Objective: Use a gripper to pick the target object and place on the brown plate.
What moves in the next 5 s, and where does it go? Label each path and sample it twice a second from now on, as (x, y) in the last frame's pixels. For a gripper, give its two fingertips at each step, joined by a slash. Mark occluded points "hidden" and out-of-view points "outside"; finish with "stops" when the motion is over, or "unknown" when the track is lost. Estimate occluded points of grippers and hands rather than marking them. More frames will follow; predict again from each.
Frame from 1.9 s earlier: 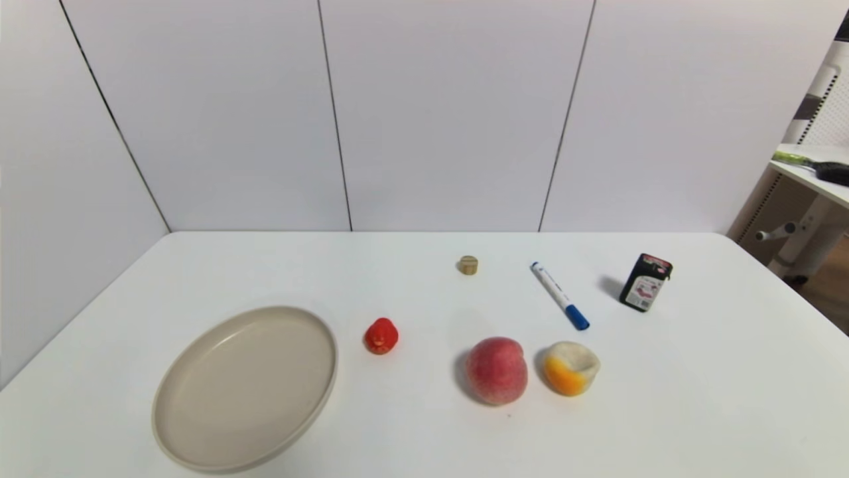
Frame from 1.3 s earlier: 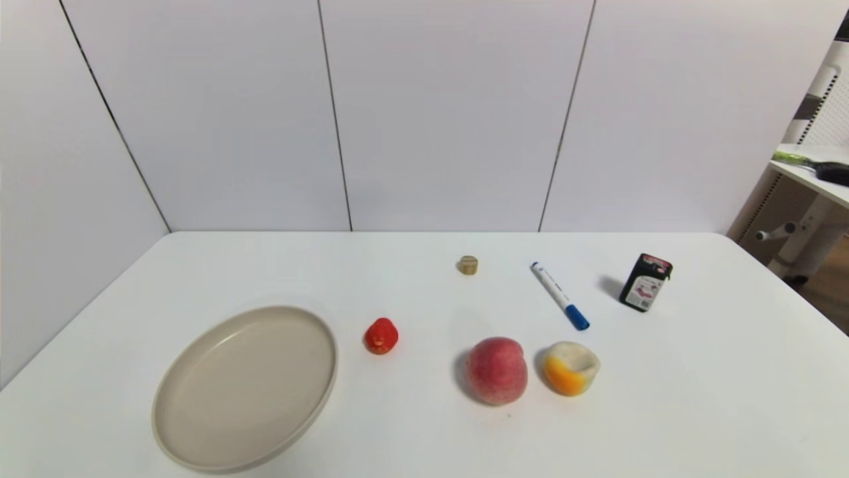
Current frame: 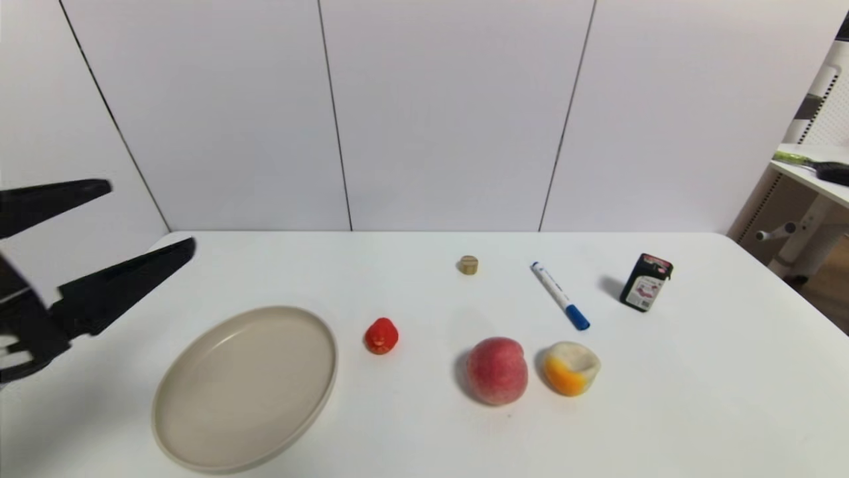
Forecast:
robot's left gripper: (116, 187)/(192, 243) (343, 119)/(403, 161) (453, 158)/(503, 194) (469, 233)/(508, 267) (462, 229)/(499, 257) (453, 239)/(490, 265) (450, 240)/(488, 262) (449, 244)/(487, 266) (464, 250)/(477, 258) (467, 242)/(477, 248) (442, 187)/(455, 194)

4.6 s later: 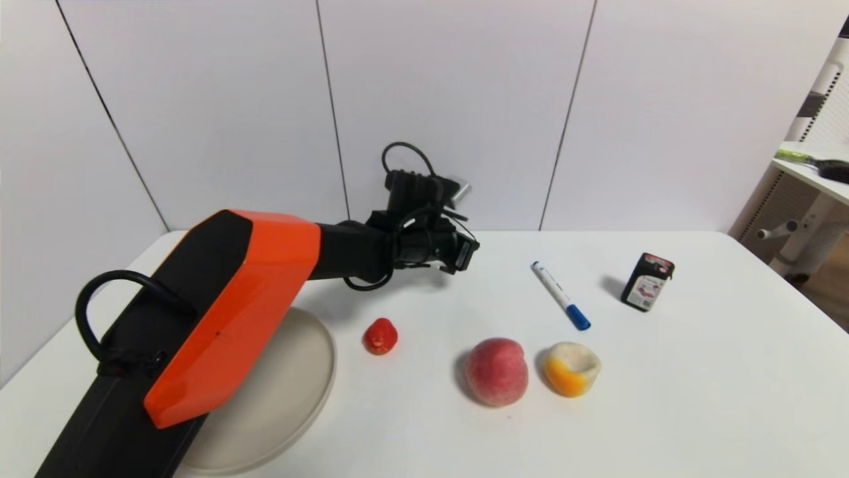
small tan striped block: hidden hidden (316, 176) (274, 257) (232, 339) (237, 362) (239, 370) stops
robot's left gripper: (466, 235)/(477, 241) (424, 170)/(438, 177) (246, 136)/(265, 144) (200, 246)/(216, 253) (237, 324)/(250, 332) (242, 342)/(261, 353) (230, 310)/(268, 331) (11, 174)/(99, 193) outside outside outside

